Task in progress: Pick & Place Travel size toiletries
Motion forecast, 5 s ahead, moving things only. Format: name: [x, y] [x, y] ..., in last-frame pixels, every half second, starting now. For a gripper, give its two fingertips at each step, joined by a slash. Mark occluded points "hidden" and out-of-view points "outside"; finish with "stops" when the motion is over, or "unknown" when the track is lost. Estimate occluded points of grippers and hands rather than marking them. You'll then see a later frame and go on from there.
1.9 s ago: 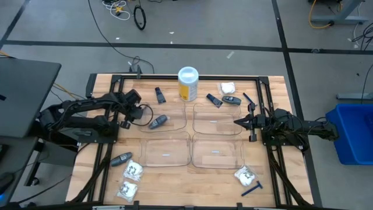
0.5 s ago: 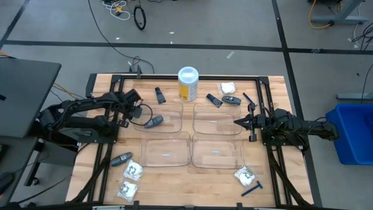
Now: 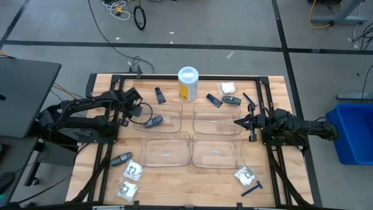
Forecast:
blue disposable razor: hidden hidden hidden hidden hidden hidden [142, 93] [148, 96] [157, 100] [161, 92] [163, 93]
robot's left gripper: [134, 113]/[133, 115] [130, 112]/[130, 113] [127, 109]/[127, 111] [125, 106]/[125, 108] [124, 103]/[124, 105] [129, 100]/[129, 102] [137, 102]/[137, 104] [147, 104]/[147, 106] [154, 108]/[153, 110] [159, 101]/[159, 103] [160, 103]/[160, 105]

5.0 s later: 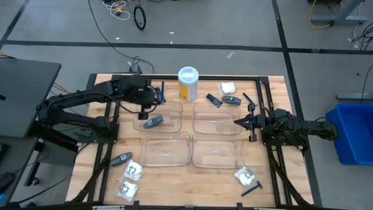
blue disposable razor: [163, 93] [165, 103] [167, 114] [165, 132] [163, 146] [161, 148] stops
robot's left gripper: [160, 103]/[160, 105] [162, 117]/[161, 119] [161, 124]/[160, 125] [156, 140]/[155, 142] [152, 152]/[151, 153] [151, 153]/[150, 154] [152, 153]/[149, 155] [154, 150]/[149, 154] [151, 143]/[147, 147] [141, 140]/[138, 144] [132, 138]/[130, 143]

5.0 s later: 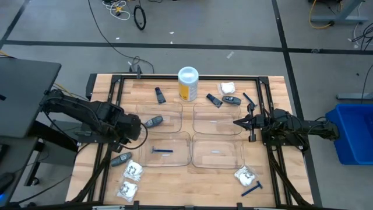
robot's left gripper: [132, 138]/[130, 143] [126, 145]/[125, 149] [125, 150]/[125, 155] [122, 150]/[122, 155] [121, 145]/[122, 155] [117, 147]/[119, 158] [116, 151]/[119, 161] [117, 153]/[120, 164] stops

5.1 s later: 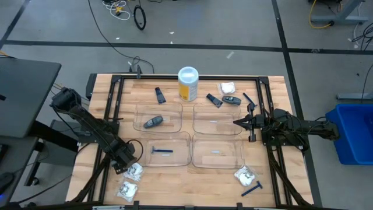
small dark gray bottle: hidden hidden hidden hidden hidden hidden [117, 156] [116, 154] [117, 152] [119, 150] [125, 145]
robot's left gripper: [116, 156]/[119, 166] [116, 157]/[119, 166] [116, 158]/[119, 166] [116, 158]/[118, 166] [115, 159]/[117, 167] [116, 158]/[117, 166] [111, 153]/[111, 161] [111, 150]/[111, 158] [112, 149]/[111, 157] [116, 146]/[114, 155] [122, 141]/[121, 149]

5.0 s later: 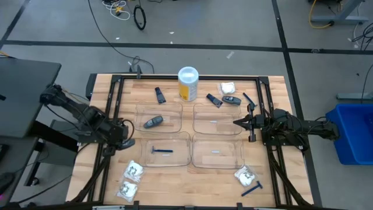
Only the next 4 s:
small dark gray bottle: [125, 145] [132, 138] [139, 131] [141, 125] [144, 118] [147, 110] [150, 107] [153, 110] [155, 113]
robot's left gripper: [122, 141]/[121, 149] [132, 133]/[131, 141] [137, 129]/[137, 137] [141, 122]/[141, 130] [144, 116]/[145, 124] [147, 107]/[148, 115] [148, 104]/[150, 112] [153, 106]/[154, 114] [154, 108]/[155, 116]

